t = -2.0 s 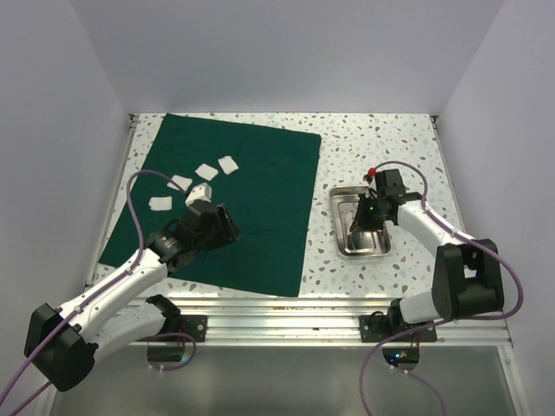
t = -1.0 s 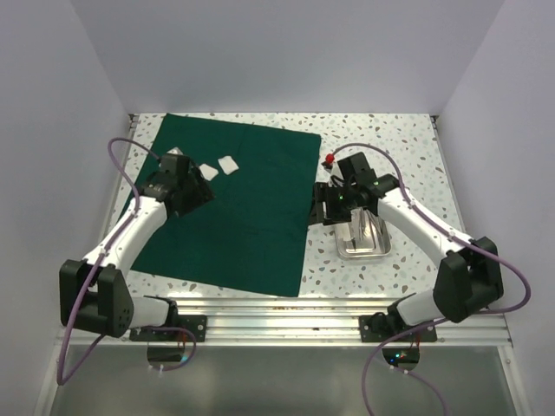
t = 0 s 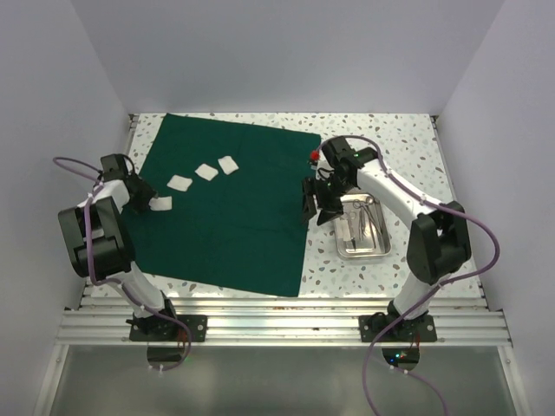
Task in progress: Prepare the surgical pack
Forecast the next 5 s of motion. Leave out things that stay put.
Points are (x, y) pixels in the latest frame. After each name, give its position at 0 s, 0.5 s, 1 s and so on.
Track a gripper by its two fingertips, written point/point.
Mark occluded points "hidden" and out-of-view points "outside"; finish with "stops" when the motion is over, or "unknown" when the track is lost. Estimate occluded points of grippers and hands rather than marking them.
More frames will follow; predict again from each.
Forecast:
white gauze pad: (160, 204) (160, 204) (160, 204) (160, 204) (160, 204) (161, 204) (162, 200) (168, 182) (179, 176) (183, 175) (184, 178)
robot's left gripper: (148, 205)/(155, 197) (145, 210)/(153, 201) (147, 210)/(153, 204) (147, 210)/(152, 205) (149, 210)/(154, 204) (151, 207)/(154, 203) (153, 201)/(153, 201) (162, 174)/(162, 174) (175, 169)/(175, 169) stops

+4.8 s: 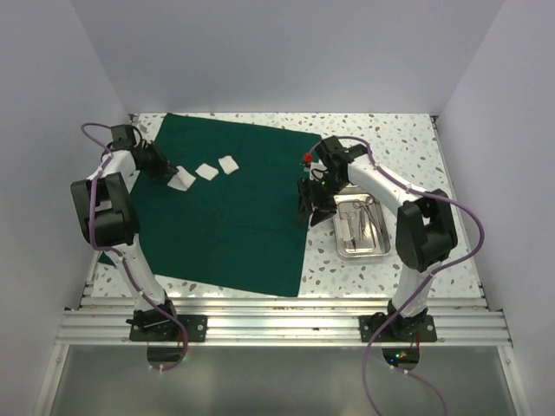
white gauze pad: (185, 177) (182, 179) (181, 181) (180, 181) (180, 181) (180, 181) (180, 181) (181, 181) (201, 181) (235, 210) (239, 235)
white gauze pad: (179, 183) (179, 183) (179, 183) (179, 183) (179, 183) (179, 183) (179, 183) (180, 183) (201, 182) (235, 211) (239, 235)
robot's left gripper: (177, 170)/(177, 170) (174, 172)/(174, 172) (174, 176)/(174, 176) (170, 183)/(173, 180) (165, 186)/(170, 181) (167, 188)/(173, 182) (168, 187)/(173, 181) (172, 183)/(172, 183) (194, 168)/(194, 168) (226, 206)/(226, 206) (229, 231)/(229, 231)
robot's right gripper: (298, 223)/(311, 224) (298, 223)/(311, 224) (298, 223)/(311, 224) (298, 223)/(311, 224) (298, 223)/(310, 224) (298, 223)/(310, 224) (298, 223)/(310, 224) (298, 223)/(310, 224) (292, 224)/(304, 225) (268, 220)/(274, 217) (248, 238)/(248, 232)

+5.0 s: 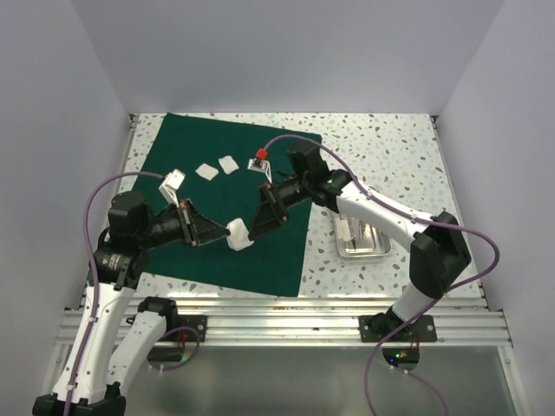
white gauze pad: (238, 234) (239, 240) (266, 231) (320, 220) (347, 224) (345, 229) stops
white gauze pad: (238, 235) (239, 241) (266, 232) (320, 221) (347, 224) (345, 229) stops
white gauze pad: (206, 172) (206, 172) (206, 172) (206, 172) (206, 172) hidden (206, 172) (206, 172) (206, 172) (208, 171) (219, 168)
robot's left gripper: (229, 230)/(229, 230) (230, 236)/(230, 236) (218, 219)/(231, 213) (208, 209)/(225, 201) (213, 196)/(230, 189) (214, 196)/(232, 189) (209, 182)/(227, 174) (194, 171)/(204, 166) (195, 172)/(202, 167) (201, 168)/(201, 168) (199, 148)/(199, 148)
robot's right gripper: (249, 238)/(250, 231) (236, 245)/(235, 241) (246, 242)/(246, 242) (343, 214)/(343, 214) (342, 226)/(342, 226) (337, 225)/(345, 228) (347, 200)/(362, 202) (332, 209)/(347, 212) stops

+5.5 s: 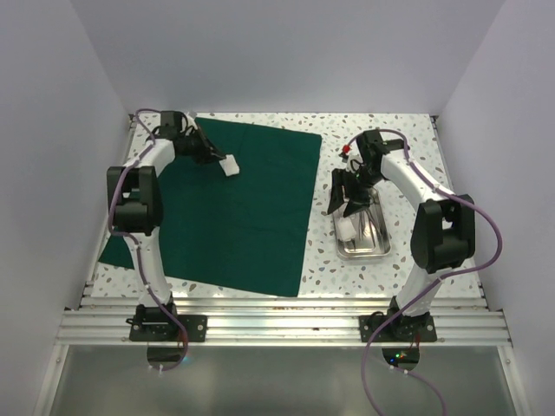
robot's left gripper: (225, 157)/(225, 157) (227, 150)/(227, 150) (224, 153)/(224, 153) (226, 159)/(226, 159) (225, 152)/(225, 152) (227, 159)/(227, 159) (222, 153)/(222, 153) (221, 160)/(223, 156) (212, 157)/(219, 148) (222, 176)/(231, 165) (237, 162)/(254, 163)
robot's right gripper: (329, 212)/(343, 215) (330, 214)/(344, 216) (330, 214)/(344, 216) (330, 214)/(344, 217) (329, 215)/(343, 218) (329, 215)/(343, 218) (329, 216)/(343, 219) (328, 217)/(342, 220) (326, 215)/(340, 218) (326, 219)/(340, 221) (326, 224)/(340, 227)

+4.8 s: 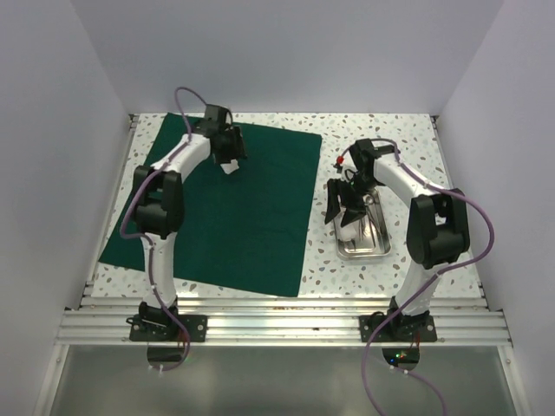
white gauze pad: (229, 165) hidden hidden hidden hidden (237, 169) (262, 178) (276, 193) (285, 196) (309, 201) (345, 223)
white gauze pad: (228, 165) hidden hidden hidden hidden (237, 169) (262, 179) (276, 194) (285, 197) (309, 202) (345, 223)
robot's left gripper: (232, 161)/(247, 157) (225, 161)/(241, 165) (225, 164)/(241, 169) (227, 163)/(239, 167) (230, 165)/(232, 165) (235, 163)/(235, 163) (261, 181)/(261, 181) (273, 194)/(273, 194) (275, 196)/(276, 196) (246, 188)/(262, 194) (235, 188)/(251, 191)
robot's right gripper: (326, 222)/(341, 225) (326, 229)/(341, 232) (326, 230)/(340, 232) (326, 230)/(340, 232) (325, 229)/(339, 231) (313, 211)/(328, 217) (287, 182)/(299, 197) (273, 183)/(285, 199) (276, 195)/(278, 198) (301, 199)/(301, 199) (352, 218)/(352, 218)

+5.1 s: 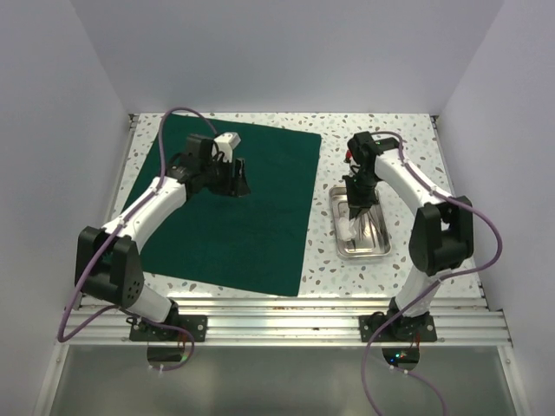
white gauze pad: (345, 229) (345, 229) (345, 229) (345, 229) (345, 229) (345, 229) (340, 222) (306, 207) (248, 192) (217, 201) (213, 206)
white gauze pad: (345, 229) (345, 229) (345, 229) (345, 229) (345, 229) (345, 229) (340, 222) (306, 207) (248, 192) (217, 201) (213, 206)
white gauze pad: (349, 225) (348, 226) (347, 230) (347, 230) (348, 230) (348, 230) (342, 223) (308, 208) (250, 194) (218, 203) (214, 208)
white gauze pad: (349, 225) (348, 226) (347, 230) (347, 230) (348, 230) (348, 230) (342, 223) (308, 208) (250, 194) (218, 203) (214, 208)
steel tray of instruments: (360, 222) (360, 222) (360, 222) (360, 222) (360, 222) (360, 222) (354, 216) (320, 202) (262, 189) (229, 196) (225, 200)
robot's left gripper: (235, 189)/(250, 191) (234, 190)/(248, 192) (235, 192)/(249, 194) (235, 192)/(249, 194) (233, 193)/(247, 194) (229, 193)/(244, 194) (220, 196)/(236, 197) (211, 201)/(228, 199) (182, 203)/(201, 197) (167, 206)/(188, 198) (168, 211)/(189, 202)
robot's right gripper: (352, 219)/(352, 219) (343, 220)/(343, 220) (340, 224)/(340, 224) (340, 226)/(342, 227) (353, 202)/(374, 206) (374, 211)/(387, 212) (375, 213)/(376, 213) (361, 197)/(362, 197) (286, 199)/(287, 200) (256, 209)/(257, 210) (244, 204)/(256, 215)

